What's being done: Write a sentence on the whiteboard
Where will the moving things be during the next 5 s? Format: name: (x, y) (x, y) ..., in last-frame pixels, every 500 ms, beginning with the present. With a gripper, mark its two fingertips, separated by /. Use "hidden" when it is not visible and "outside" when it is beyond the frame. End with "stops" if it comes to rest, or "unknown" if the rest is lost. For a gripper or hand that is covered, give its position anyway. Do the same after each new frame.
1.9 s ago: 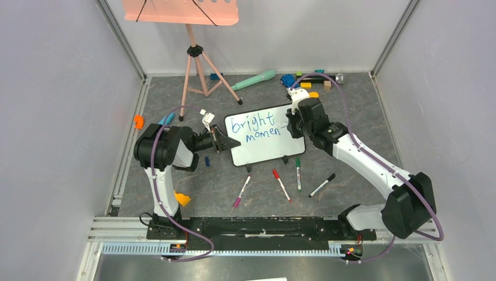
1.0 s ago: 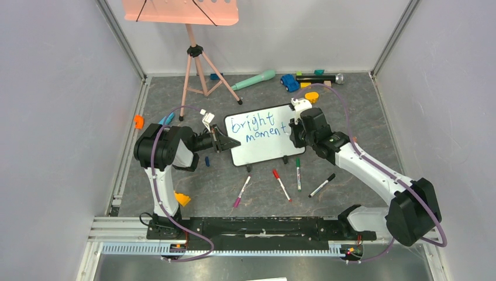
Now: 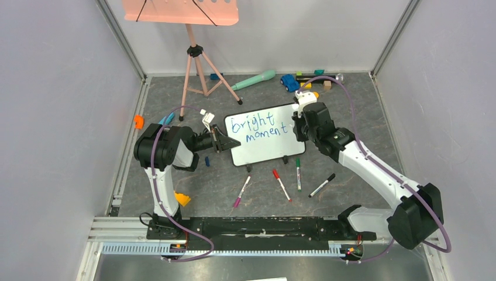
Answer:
white marker with blue ink: (296, 116) (295, 116) (293, 114) (293, 116) (295, 120) (297, 119) (299, 123) (280, 132) (266, 138) (263, 137) (261, 136)
robot's right gripper: (296, 129)/(297, 128) (296, 130)/(297, 129) (294, 128)/(295, 128) (294, 130)/(295, 129) (296, 135)/(297, 135) (293, 130)/(294, 130) (293, 135)/(294, 135) (269, 152)/(270, 152) (265, 151)/(266, 151) (262, 147)/(263, 147) (260, 151)/(261, 151)

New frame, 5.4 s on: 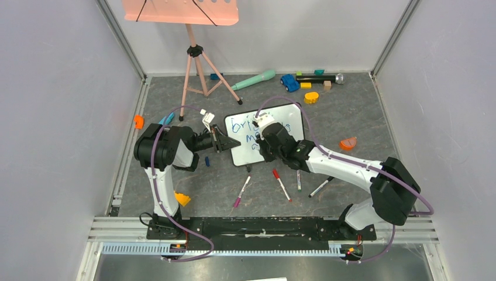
white marker with blue ink: (259, 136) (260, 136) (261, 136) (263, 134) (263, 132) (263, 131) (264, 130) (265, 131) (266, 131) (267, 132) (270, 134)
robot's right gripper: (262, 150)/(263, 150) (263, 147)/(263, 146) (266, 152)/(266, 151) (265, 143)/(266, 143) (268, 139)/(269, 138) (269, 141)/(270, 141) (270, 146)/(271, 145) (271, 151)/(272, 150) (271, 146)/(271, 145) (272, 146)/(273, 145) (273, 150)/(274, 149)

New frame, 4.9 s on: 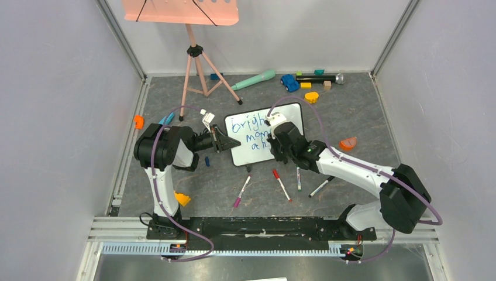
white marker with blue ink: (270, 135) (273, 130) (273, 129) (274, 129) (274, 127) (274, 129) (274, 130) (276, 129) (279, 128) stops
robot's right gripper: (273, 150)/(274, 149) (274, 145)/(275, 145) (276, 146)/(276, 146) (278, 146)/(279, 145) (278, 143)/(279, 143) (276, 143)/(277, 143) (276, 147)/(277, 146) (279, 147)/(280, 146) (279, 140)/(280, 140) (284, 141)/(285, 141) (284, 142)/(284, 142)

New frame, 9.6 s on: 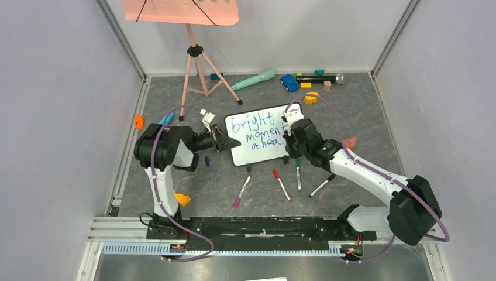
white marker with blue ink: (286, 131) (289, 127) (288, 127) (285, 124) (285, 127) (284, 125) (284, 120) (286, 123) (289, 127) (292, 128) (293, 130)
robot's right gripper: (288, 147)/(289, 147) (290, 143)/(291, 142) (290, 143)/(291, 143) (289, 141)/(289, 140) (287, 145)/(288, 145) (289, 144)/(290, 143) (288, 136)/(288, 136) (290, 142)/(290, 141) (291, 145)/(292, 144) (293, 142)/(294, 142) (293, 146)/(294, 146)

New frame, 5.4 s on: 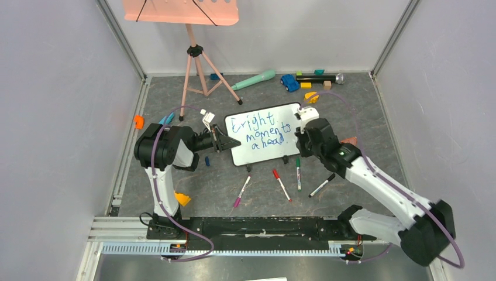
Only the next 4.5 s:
white marker with blue ink: (298, 130) (298, 122) (300, 126) (303, 132) (305, 135) (305, 136) (305, 136) (292, 141) (264, 145) (254, 145)
blue marker cap: (207, 161) (207, 161) (207, 161) (207, 161) (207, 161) (207, 161) (207, 161) (212, 152) (222, 141) (229, 138)
robot's left gripper: (240, 142)/(240, 142) (234, 140)/(239, 144) (220, 137)/(227, 136) (176, 138)/(191, 128) (192, 163)/(203, 156) (199, 165)/(210, 160) (203, 161)/(207, 159) (209, 150)/(209, 150) (219, 140)/(219, 140) (227, 135)/(227, 135)
robot's right gripper: (298, 144)/(299, 143) (299, 134)/(300, 133) (301, 128)/(302, 127) (302, 129)/(303, 129) (303, 133)/(304, 133) (305, 133)/(306, 133) (304, 134)/(305, 133) (290, 140)/(291, 140) (260, 146)/(260, 145) (251, 145)/(252, 144)

